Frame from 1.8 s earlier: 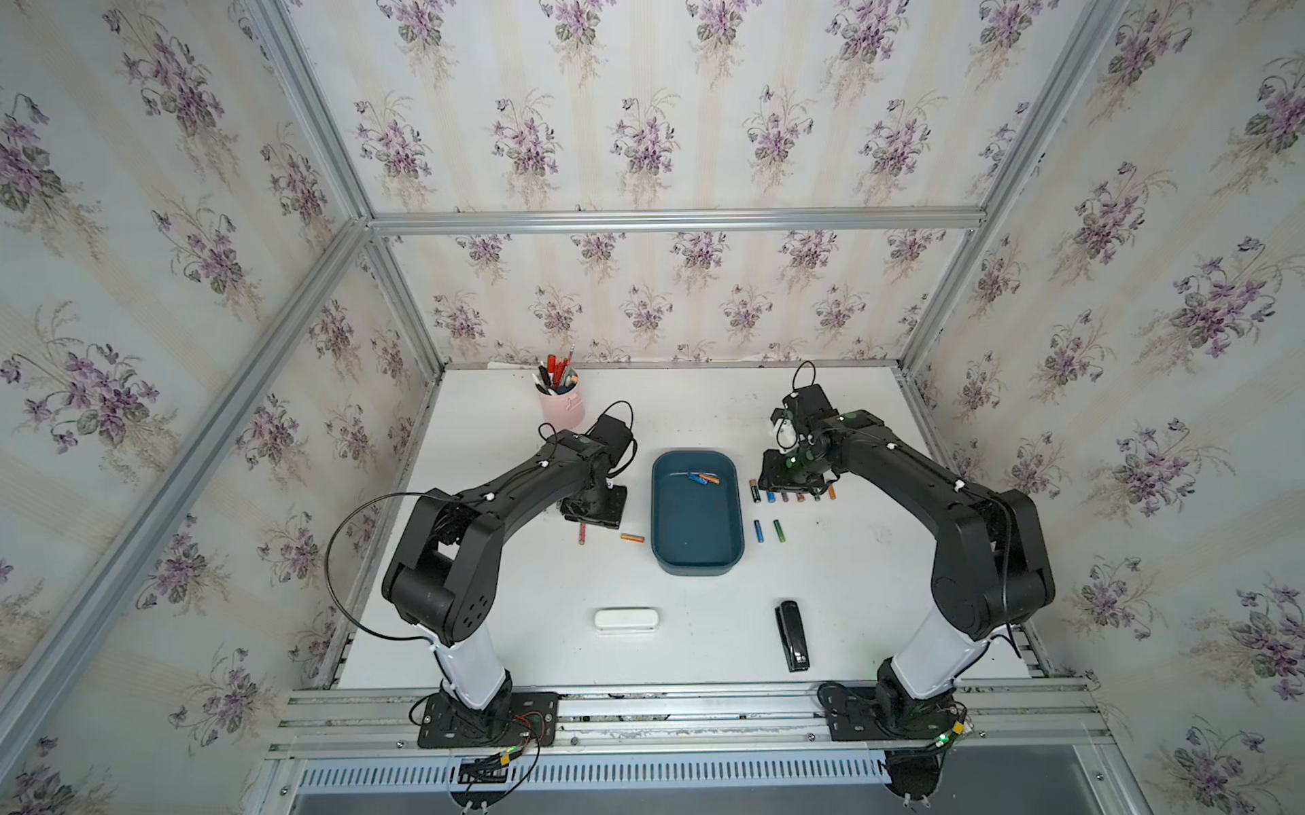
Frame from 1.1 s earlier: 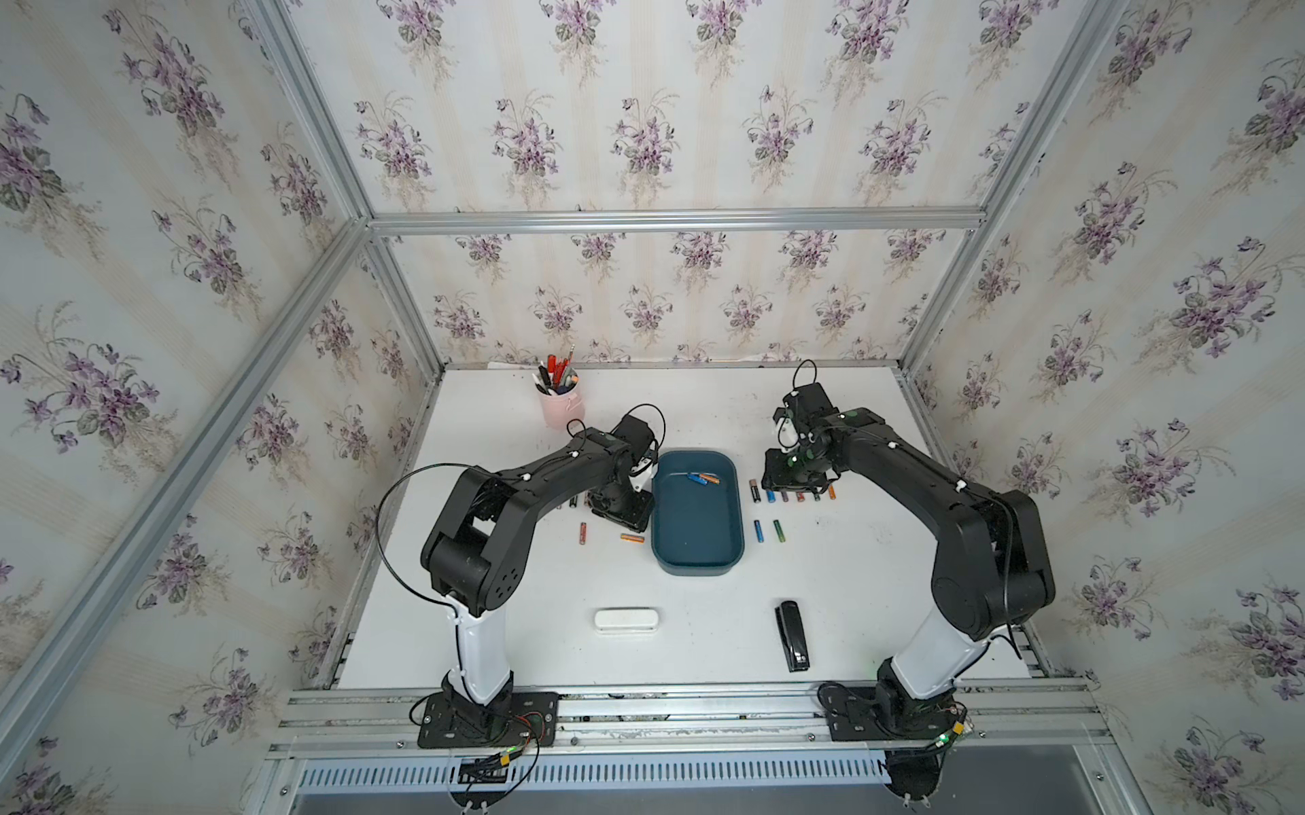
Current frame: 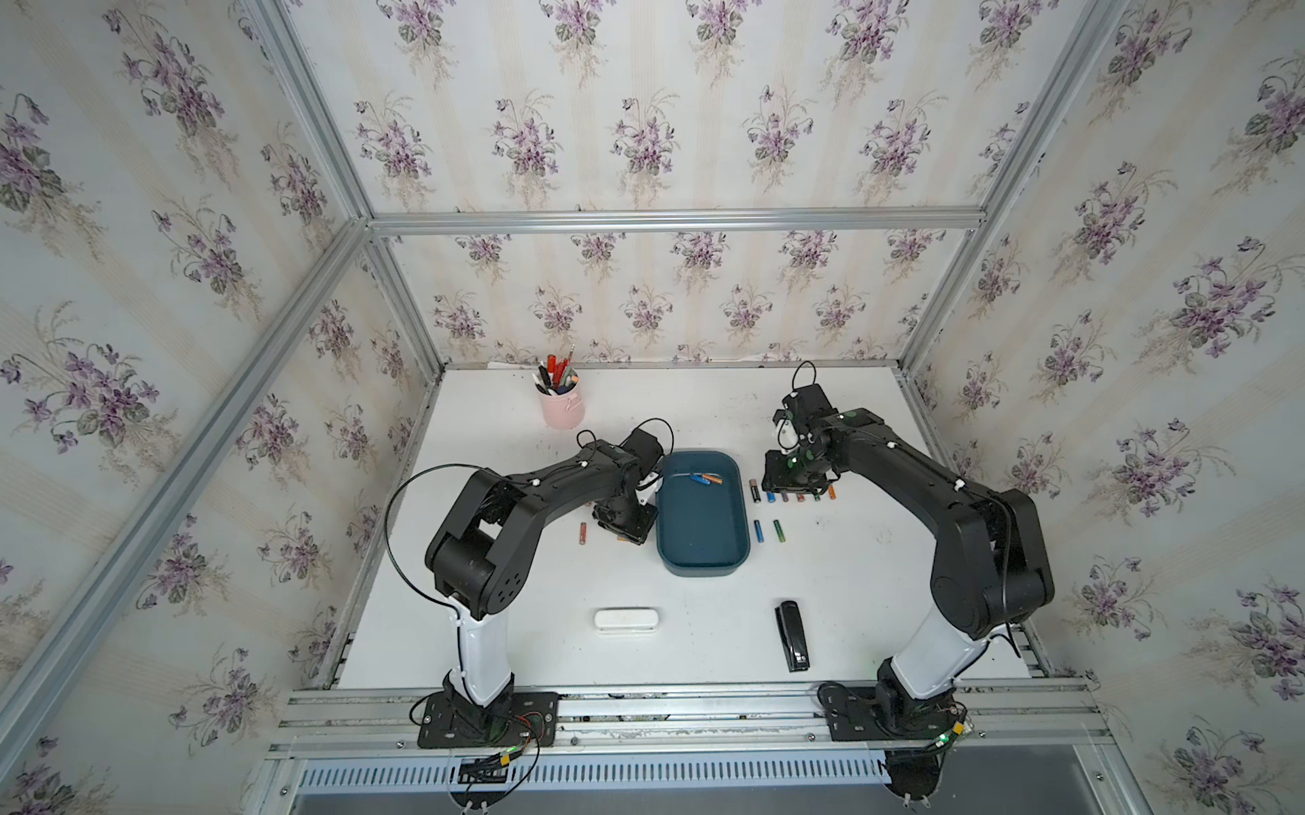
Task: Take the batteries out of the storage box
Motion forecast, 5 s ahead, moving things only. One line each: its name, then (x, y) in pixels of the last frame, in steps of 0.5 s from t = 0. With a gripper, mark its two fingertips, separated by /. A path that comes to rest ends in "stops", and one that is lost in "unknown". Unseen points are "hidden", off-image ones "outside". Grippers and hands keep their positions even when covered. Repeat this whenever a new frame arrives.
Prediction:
orange battery: (628, 538) (626, 540) (622, 542) (620, 544) (618, 546) (617, 545) (616, 544) (615, 543) (611, 541) (599, 537) (598, 535)
orange battery: (714, 477) (714, 477) (714, 475) (693, 485) (673, 495) stops
blue battery: (704, 479) (704, 479) (704, 477) (685, 493) (667, 509) stops
robot's left gripper: (624, 532)/(643, 541) (621, 536)/(643, 546) (622, 539)/(637, 547) (616, 542)/(632, 551) (616, 537)/(637, 548) (614, 536)/(636, 547) (614, 539)/(629, 547) (614, 545)/(622, 549) (609, 544)/(614, 545) (596, 538)/(602, 539) (596, 538)/(602, 539)

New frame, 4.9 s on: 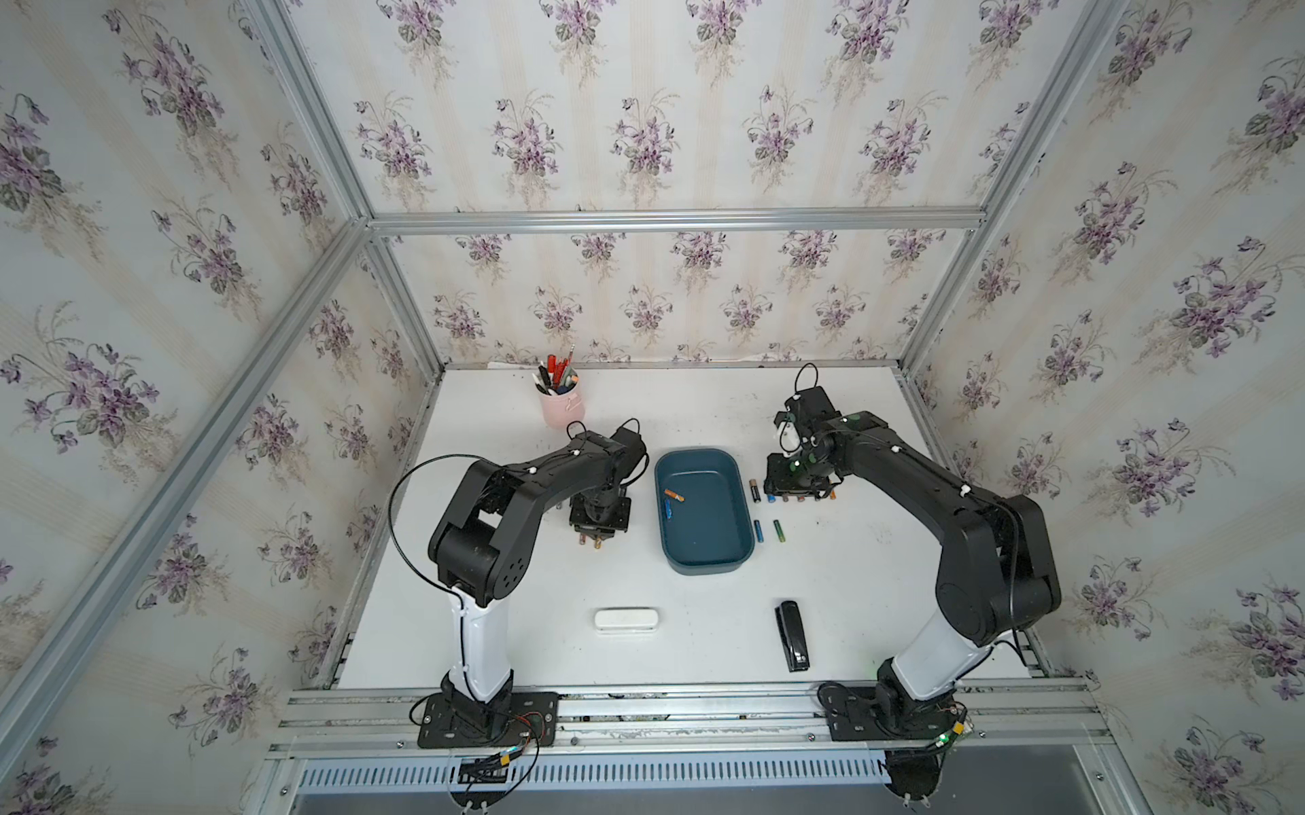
robot's left gripper: (596, 538)/(602, 539) (599, 530)/(605, 531) (595, 531)/(606, 532) (599, 517)/(614, 518) (580, 513)/(600, 512) (561, 531)/(583, 528) (562, 533)/(584, 530) (563, 534)/(584, 531) (563, 538)/(585, 535) (564, 531)/(587, 528) (567, 523)/(589, 521)
robot's right gripper: (766, 490)/(782, 490) (766, 490)/(782, 489) (766, 490)/(782, 490) (761, 475)/(777, 474) (690, 489)/(705, 484) (672, 491)/(685, 486) (675, 499)/(687, 494) (691, 501)/(695, 499) (685, 496)/(694, 493) (692, 493)/(696, 491) (729, 468)/(733, 467)

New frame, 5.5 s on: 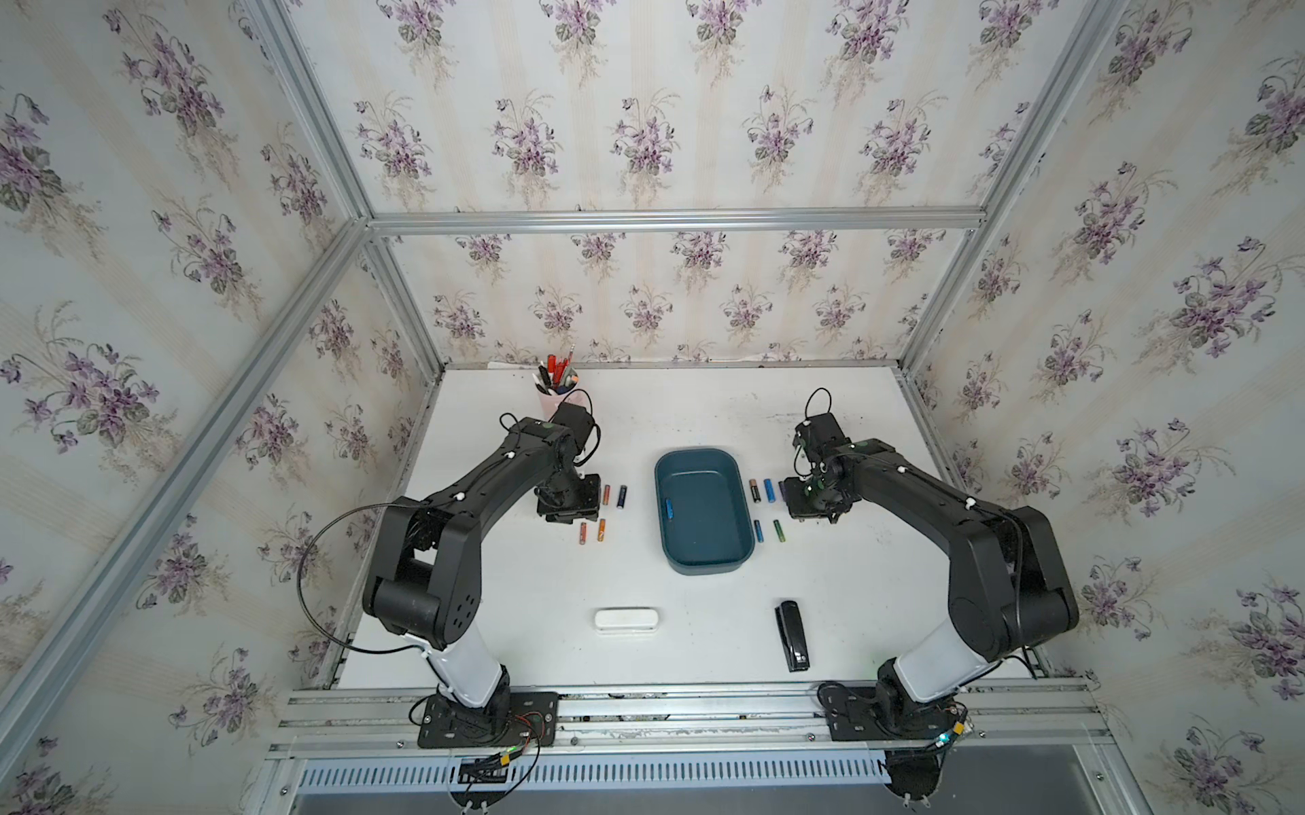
robot's left gripper: (573, 521)/(595, 519) (579, 521)/(602, 520) (583, 515)/(606, 514) (593, 493)/(617, 493) (647, 468)/(671, 479) (660, 480)/(685, 492) (664, 493)/(689, 505) (664, 505)/(689, 517) stops

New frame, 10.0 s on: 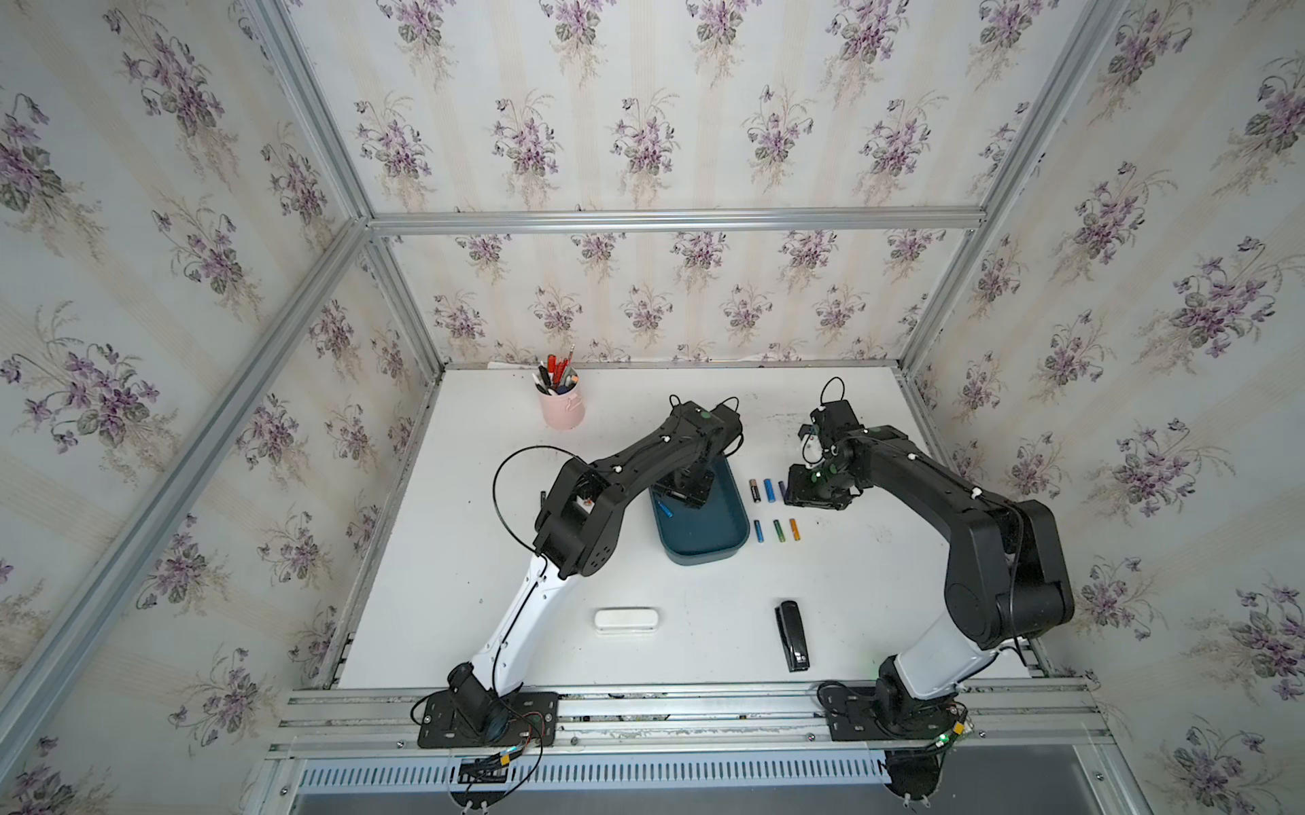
blue battery: (667, 509) (675, 511) (682, 514) (685, 515) (686, 515) (682, 514) (654, 519) (625, 523) (619, 527) stops
robot's left gripper: (664, 496)/(687, 505) (661, 502)/(686, 512) (671, 507)/(685, 512) (686, 508)/(705, 514) (685, 513)/(692, 516) (686, 506)/(691, 508) (655, 483)/(661, 485) (618, 519)/(624, 520) stops

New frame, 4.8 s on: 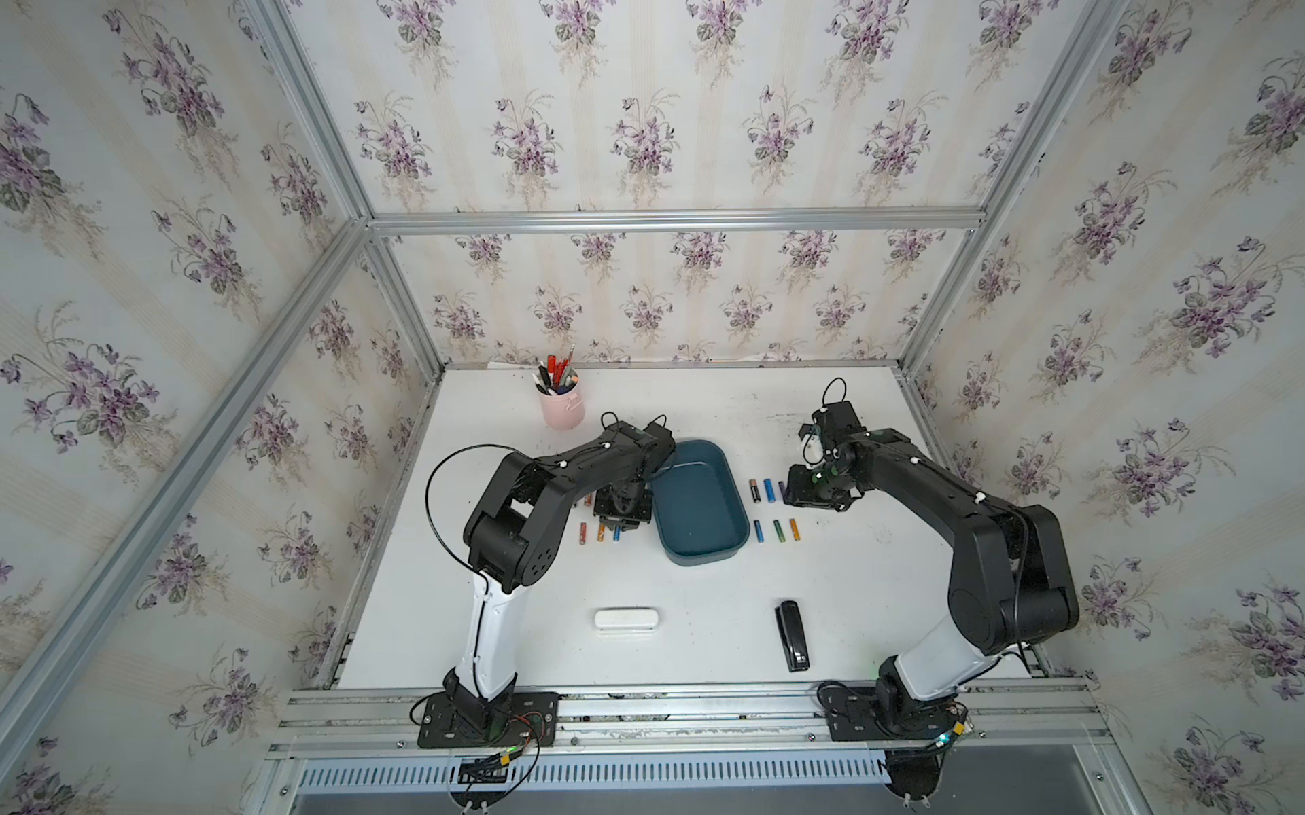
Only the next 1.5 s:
robot's left gripper: (613, 529)/(623, 530) (610, 515)/(632, 517) (515, 481)/(569, 476) (465, 507)/(517, 496)
robot's right gripper: (786, 500)/(803, 501) (786, 500)/(804, 501) (786, 475)/(834, 480) (835, 474)/(886, 485)

